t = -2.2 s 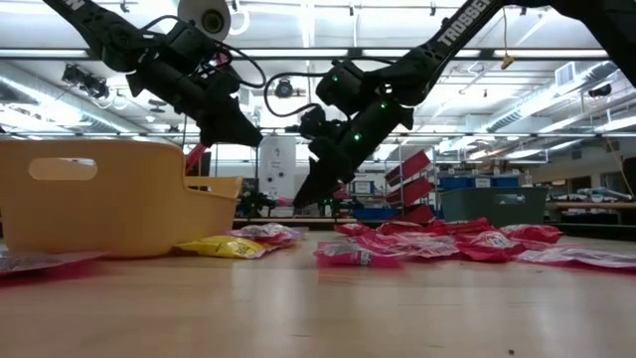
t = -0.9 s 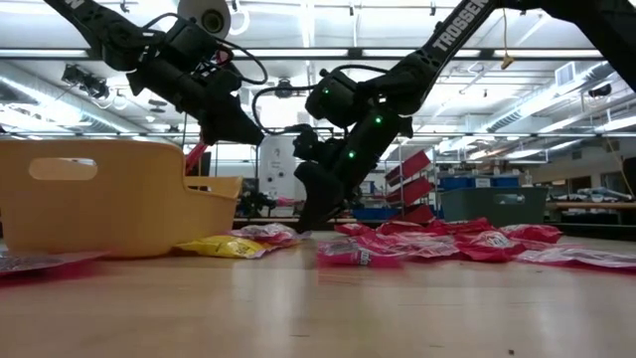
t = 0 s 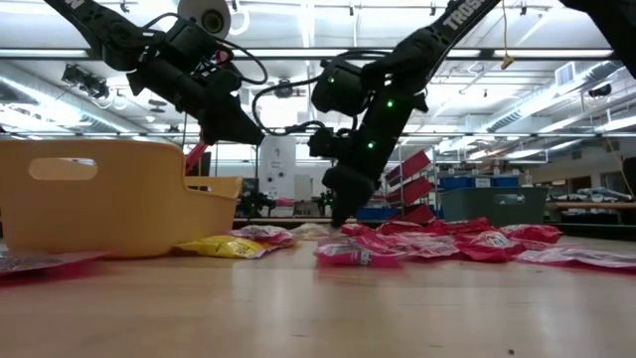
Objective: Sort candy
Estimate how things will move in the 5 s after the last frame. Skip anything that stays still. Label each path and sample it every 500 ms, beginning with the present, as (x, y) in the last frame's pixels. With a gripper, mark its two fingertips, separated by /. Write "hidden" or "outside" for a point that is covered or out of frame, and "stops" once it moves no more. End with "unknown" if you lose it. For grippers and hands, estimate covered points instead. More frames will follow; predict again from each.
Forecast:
yellow Sour Patch candy packet: (312, 232) (319, 233) (319, 233) (319, 233) (318, 233) (315, 233) (314, 232) (313, 218) (316, 214) stops
robot's left gripper: (261, 143)/(263, 138) (260, 143)/(263, 139) (262, 142)/(264, 138) (264, 140)/(266, 135) (265, 139)/(267, 134) (266, 138)/(268, 133) (266, 138)/(268, 133) (269, 132)/(271, 127) (277, 151)/(277, 146) (293, 165)/(293, 158) (295, 179)/(294, 175)
robot's right gripper: (335, 226)/(335, 226) (332, 207)/(332, 207) (324, 191)/(325, 192) (330, 221)/(336, 220) (335, 232)/(343, 230) (341, 237)/(344, 237) (339, 232)/(339, 232) (342, 203)/(342, 203) (341, 193)/(341, 193) (340, 193)/(340, 193) (336, 189)/(336, 189)

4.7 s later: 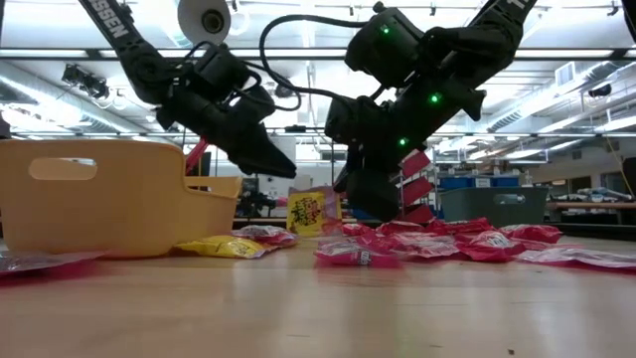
yellow Sour Patch candy packet: (314, 211) (314, 211) (314, 211) (313, 212) (318, 206) (329, 192) (341, 178) (347, 170) (349, 167) (353, 166) (365, 174)
robot's left gripper: (295, 177)/(295, 171) (295, 179)/(294, 174) (299, 194)/(298, 192) (298, 195)/(298, 194) (298, 195)/(298, 195) (310, 176)/(310, 176) (324, 153)/(324, 153) (331, 137)/(331, 137) (330, 140)/(330, 140) (328, 147)/(328, 147) (326, 155)/(326, 154)
robot's right gripper: (337, 189)/(337, 189) (336, 189)/(336, 189) (336, 190)/(336, 190) (336, 190)/(336, 190) (339, 187)/(339, 186) (353, 142)/(355, 140) (345, 121)/(346, 124) (352, 136)/(353, 138) (354, 146)/(354, 148) (355, 148)/(355, 148) (361, 153)/(361, 153)

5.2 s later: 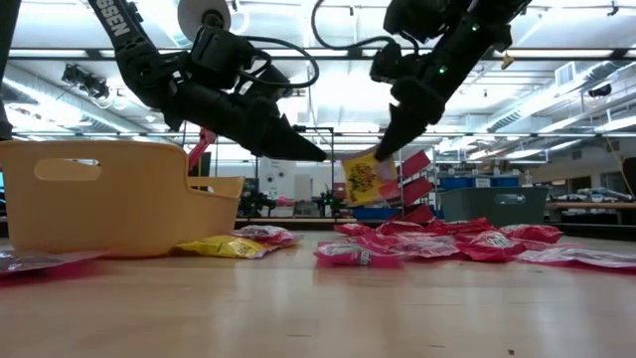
yellow Sour Patch candy packet: (370, 177) (438, 154) (472, 161) hidden hidden hidden hidden hidden hidden hidden hidden
robot's left gripper: (324, 158)/(325, 157) (321, 160)/(324, 159) (322, 159)/(324, 159) (321, 160)/(324, 159) (321, 162)/(323, 160) (324, 159)/(324, 155) (312, 143)/(310, 138) (279, 119)/(276, 114) (247, 137)/(241, 132) (243, 134)/(233, 128) (262, 117)/(258, 112)
robot's right gripper: (379, 158)/(379, 158) (444, 138)/(444, 138) (474, 149)/(474, 149) (462, 178)/(462, 178) (473, 182)/(476, 181) (421, 120)/(423, 121) (387, 107)/(388, 108) (351, 132)/(352, 133) (341, 141)/(342, 142) (328, 125)/(328, 126) (292, 144)/(292, 146)

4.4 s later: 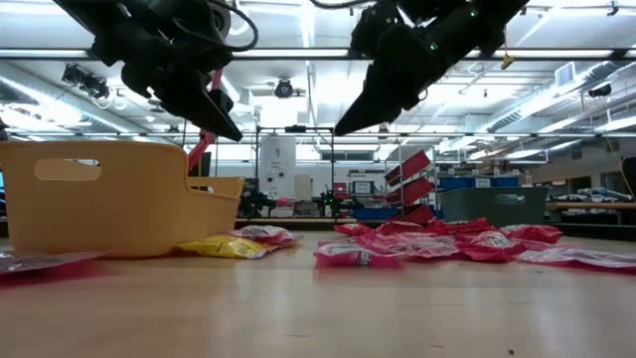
yellow Sour Patch candy packet: (226, 247) (226, 247) (226, 247) (226, 247) (226, 247) (226, 247) (226, 247) (226, 247) (227, 246) (229, 245) (232, 226)
robot's left gripper: (240, 138)/(230, 132) (262, 113)/(256, 106) (259, 115)/(254, 107) (250, 91)/(239, 77) (245, 88)/(233, 72) (241, 95)/(230, 82) (223, 118)/(215, 113) stops
robot's right gripper: (336, 129)/(336, 130) (299, 143)/(299, 145) (261, 151)/(264, 156) (224, 186)/(237, 191) (244, 212)/(256, 211) (242, 210)/(253, 206) (245, 211)/(257, 210) (231, 206)/(243, 205) (237, 253)/(250, 244) (249, 261)/(253, 258) (258, 240)/(258, 240)

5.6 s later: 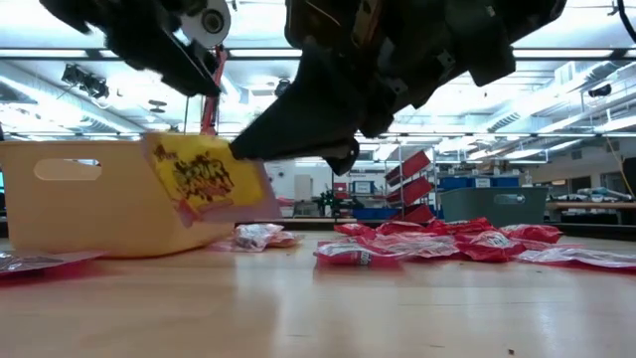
yellow Sour Patch candy packet: (210, 179) (164, 85) (169, 62) (182, 55) (213, 73) (242, 80) (262, 63) (271, 70) (285, 77) (356, 98) (442, 121)
robot's left gripper: (216, 92)/(197, 79) (154, 50)/(105, 24) (169, 82)/(131, 62) (194, 77)/(175, 68) (214, 90)/(212, 89) (243, 89)/(242, 89) (260, 76)/(260, 76) (265, 79)/(265, 80) (262, 87)/(262, 88) (250, 103)/(250, 104) (251, 99)/(252, 100)
robot's right gripper: (236, 146)/(236, 146) (200, 54)/(200, 54) (195, 36)/(195, 36) (194, 19)/(194, 19) (272, 82)/(276, 86) (285, 53)/(294, 62) (275, 48)/(285, 53) (292, 67)/(293, 67) (303, 75)/(303, 75) (383, 93)/(383, 93) (458, 107)/(458, 107)

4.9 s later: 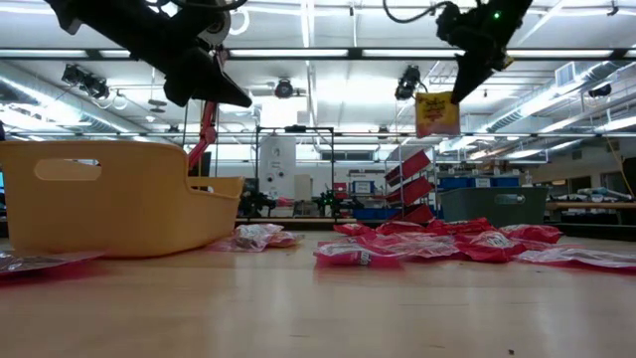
yellow Sour Patch candy packet: (437, 114) (460, 148) (483, 182) (484, 191) (484, 197) hidden hidden hidden hidden hidden hidden
pale crinkled candy packet: (263, 235) (263, 235) (263, 235) (263, 235) (263, 235) (263, 235) (263, 235) (263, 235) (263, 235) (276, 234) (298, 232)
pink and white candy packet: (255, 241) (255, 241) (255, 241) (255, 241) (255, 241) (255, 241) (255, 241) (255, 241) (255, 241) (261, 241) (269, 241)
robot's right gripper: (454, 104)/(454, 104) (487, 141)/(487, 141) (492, 169)/(492, 169) (498, 189)/(498, 189) (496, 186)/(497, 185) (489, 183)/(492, 180) (442, 128)/(445, 128) (384, 96)/(385, 99) (327, 120)/(329, 123) (303, 188)/(303, 188) (297, 240)/(297, 240)

